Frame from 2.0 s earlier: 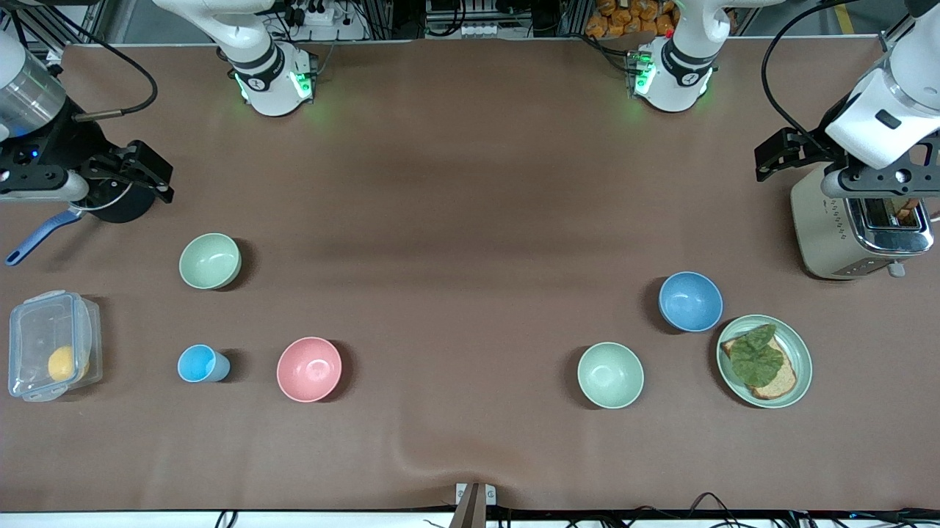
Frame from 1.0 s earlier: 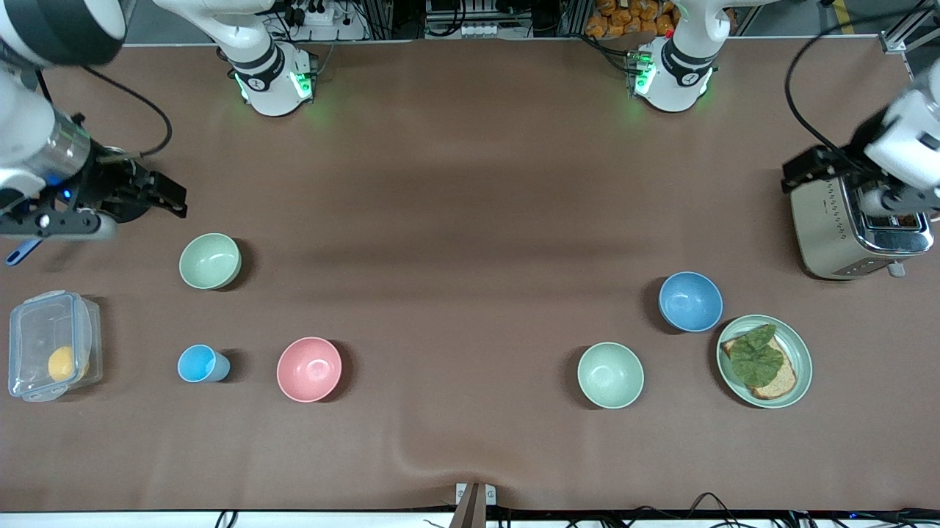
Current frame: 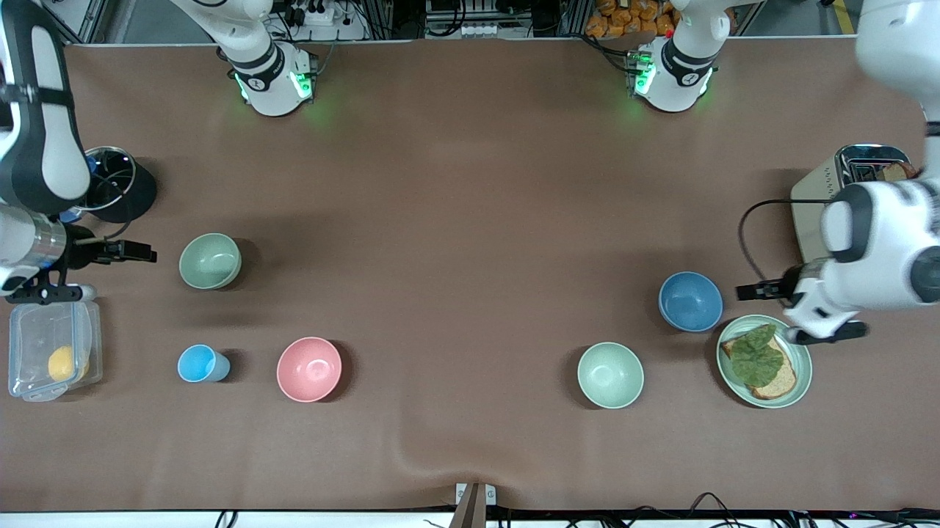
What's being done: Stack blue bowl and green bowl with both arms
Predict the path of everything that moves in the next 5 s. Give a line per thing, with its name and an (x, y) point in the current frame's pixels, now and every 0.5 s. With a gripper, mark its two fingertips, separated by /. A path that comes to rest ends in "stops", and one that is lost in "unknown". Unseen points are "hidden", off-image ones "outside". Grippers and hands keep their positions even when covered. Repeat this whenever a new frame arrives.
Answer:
green bowl: (210, 261) (210, 261) (210, 261) (215, 261) (223, 262) (245, 259) (307, 245) (371, 236) (414, 230) (435, 228) (456, 227)
blue bowl: (690, 301) (690, 301) (690, 301) (692, 301) (694, 301) (698, 298) (656, 285) (632, 279) (626, 271) (603, 248) (581, 226)
robot's left gripper: (739, 293)/(780, 287) (711, 296)/(749, 292) (707, 300)/(744, 295) (700, 297)/(734, 292) (712, 295)/(717, 295) (722, 295)/(725, 295) (665, 274)/(667, 274) (656, 273)/(658, 272) (659, 276)/(661, 275) (646, 252)/(648, 251) (612, 234)/(614, 233)
robot's right gripper: (111, 259)/(153, 257) (135, 280)/(172, 280) (160, 276)/(190, 273) (177, 274)/(185, 273) (193, 269)/(194, 269) (217, 262)/(218, 262) (267, 249)/(269, 249) (344, 228)/(345, 228) (397, 213)/(398, 213) (429, 211)/(431, 211) (442, 214)/(444, 214)

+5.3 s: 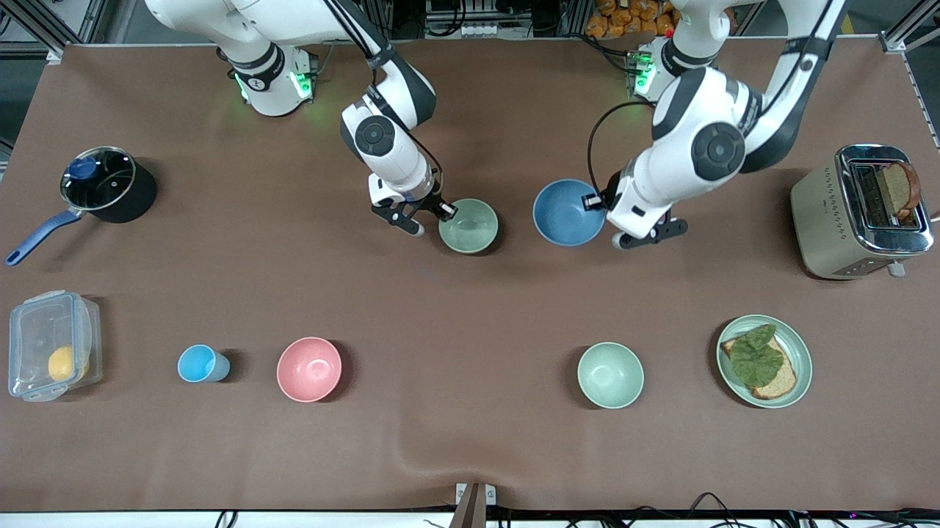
blue bowl: (568, 213) (567, 207) (523, 205) (478, 211) (464, 226) (457, 228) (460, 232) (466, 229) stops
robot's left gripper: (595, 206)/(597, 206) (595, 201)/(597, 200) (532, 192)/(535, 192) (505, 207)/(507, 207) (485, 217)/(487, 216) (481, 220)/(483, 219) (481, 220)/(484, 219) (476, 223)/(499, 211) (497, 244)/(536, 226) (558, 283)/(598, 262) (620, 282)/(665, 266)
robot's right gripper: (441, 216)/(445, 218) (410, 216)/(433, 236) (406, 221)/(419, 255) (417, 228)/(423, 263) (432, 227)/(437, 263) (434, 227)/(439, 262) (434, 226)/(439, 262) (433, 226)/(440, 261) (389, 224)/(403, 258) (305, 216)/(328, 249) (258, 222)/(291, 246)

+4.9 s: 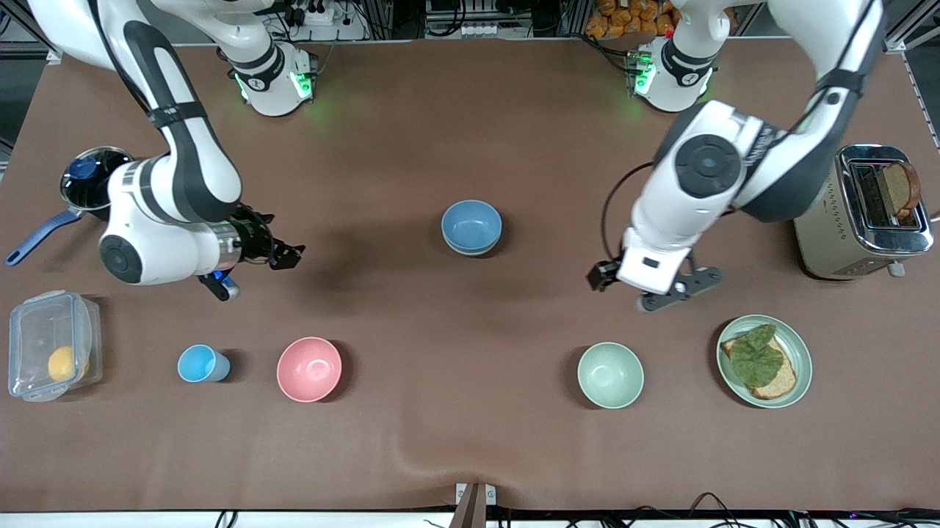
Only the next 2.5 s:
robot's left gripper: (604, 286)/(647, 269) (654, 259)/(704, 248) (704, 222)/(760, 215) (745, 200)/(803, 196) (789, 189)/(849, 187) (784, 193)/(843, 192)
robot's right gripper: (271, 219)/(300, 247) (229, 230)/(265, 251) (169, 248)/(213, 258) (115, 216)/(167, 223) (89, 183)/(146, 187) (99, 190)/(156, 194)

